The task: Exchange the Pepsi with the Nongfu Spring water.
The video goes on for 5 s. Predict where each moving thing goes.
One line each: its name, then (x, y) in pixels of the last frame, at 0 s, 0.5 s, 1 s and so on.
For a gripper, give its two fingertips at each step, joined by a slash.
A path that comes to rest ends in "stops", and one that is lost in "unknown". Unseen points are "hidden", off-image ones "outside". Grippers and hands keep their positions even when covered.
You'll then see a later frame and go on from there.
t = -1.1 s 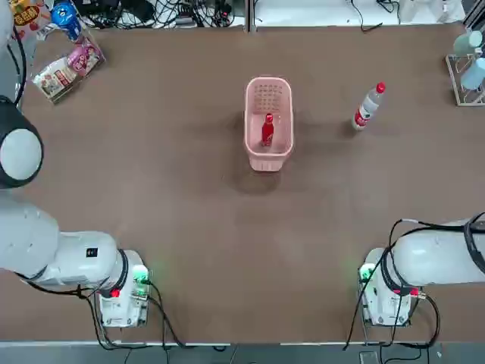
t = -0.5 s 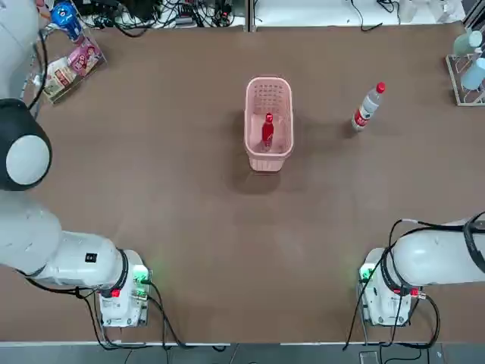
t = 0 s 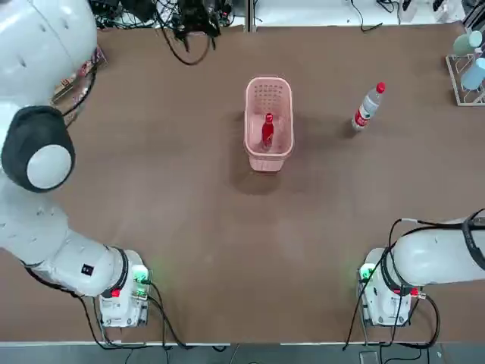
red cola bottle: (268, 131) (268, 131) (268, 131) (268, 131) (268, 131) (267, 131) (267, 130) (267, 130) (257, 103) (234, 66) (188, 65)
clear water bottle with red cap: (368, 108) (368, 108) (368, 108) (368, 108) (368, 108) (368, 108) (368, 108) (368, 107) (367, 90) (341, 67) (286, 83)
left gripper: (187, 52)/(214, 49) (222, 78)/(247, 75) (243, 97)/(266, 95) (256, 112)/(275, 110) (263, 122)/(280, 121) (264, 124)/(279, 124) (264, 121)/(276, 121) (264, 119)/(274, 119) (253, 86)/(263, 85) (225, 43)/(237, 41) (177, 43)/(189, 40)
right gripper: (405, 11)/(435, 11) (386, 38)/(412, 38) (375, 61)/(398, 62) (370, 83)/(392, 84) (368, 93)/(387, 93) (369, 94)/(386, 94) (371, 93)/(384, 94) (373, 93)/(383, 93) (372, 73)/(383, 74) (345, 46)/(357, 47) (286, 64)/(298, 65)

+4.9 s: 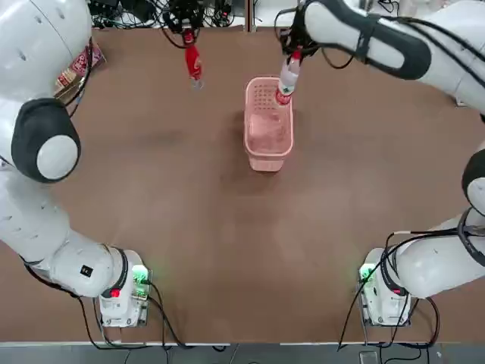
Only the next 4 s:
red cola bottle: (193, 61) (167, 84) (145, 104) (144, 110) stops
clear water bottle with red cap: (288, 79) (279, 102) (271, 121) (271, 127) (272, 134) stops
left gripper: (183, 37)/(195, 35) (156, 65)/(167, 63) (135, 90)/(145, 87) (133, 98)/(144, 95) (128, 97)/(146, 95) outside outside outside outside
right gripper: (289, 59)/(301, 60) (277, 84)/(289, 85) (268, 105)/(280, 106) (268, 111)/(280, 112) (265, 105)/(286, 106) (308, 71)/(332, 71) (362, 32)/(388, 31) (393, 12)/(420, 11) (404, 7)/(433, 7)

